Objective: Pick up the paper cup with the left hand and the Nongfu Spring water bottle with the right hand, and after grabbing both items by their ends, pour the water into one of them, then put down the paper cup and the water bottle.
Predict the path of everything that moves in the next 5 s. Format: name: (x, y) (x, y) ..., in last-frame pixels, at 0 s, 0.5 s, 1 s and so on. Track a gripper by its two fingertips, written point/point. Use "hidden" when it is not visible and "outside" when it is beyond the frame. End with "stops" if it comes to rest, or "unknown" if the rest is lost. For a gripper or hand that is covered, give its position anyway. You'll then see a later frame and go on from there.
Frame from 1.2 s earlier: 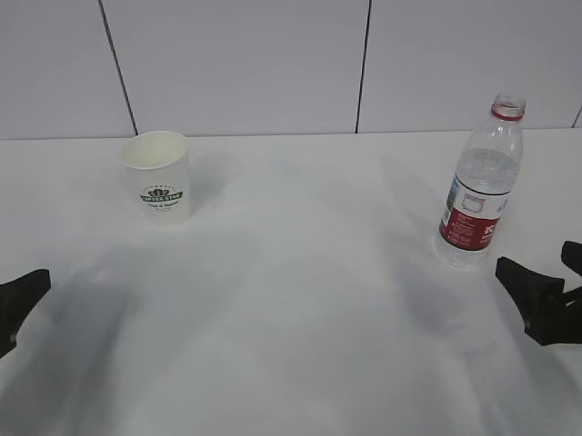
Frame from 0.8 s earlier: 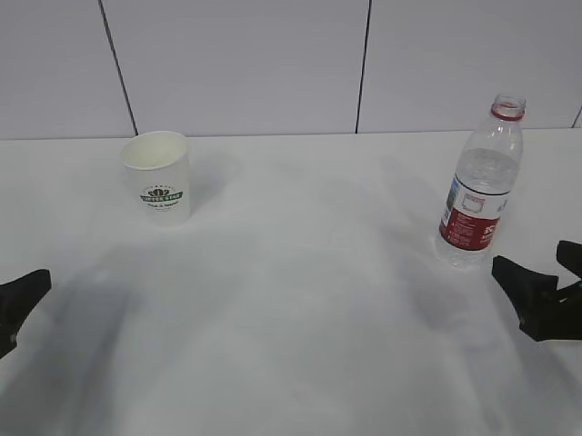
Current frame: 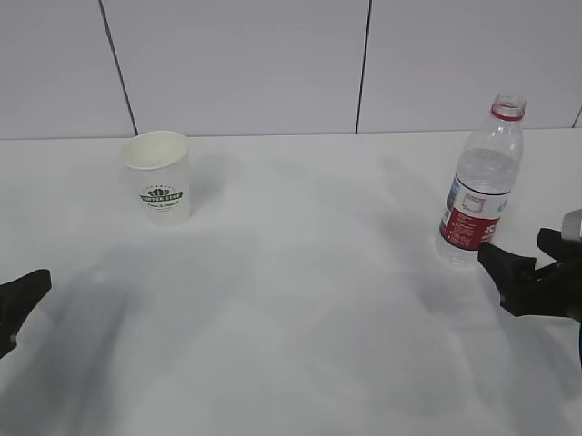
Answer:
robot's right gripper: (482, 253)/(535, 240) (475, 253)/(526, 241) (474, 248)/(523, 236) (475, 244)/(522, 233) (471, 240)/(517, 232) (464, 218)/(509, 208) (454, 239)/(502, 230) (449, 221)/(495, 211) (441, 219)/(486, 209) (440, 210)/(482, 200) (444, 209)/(475, 201)

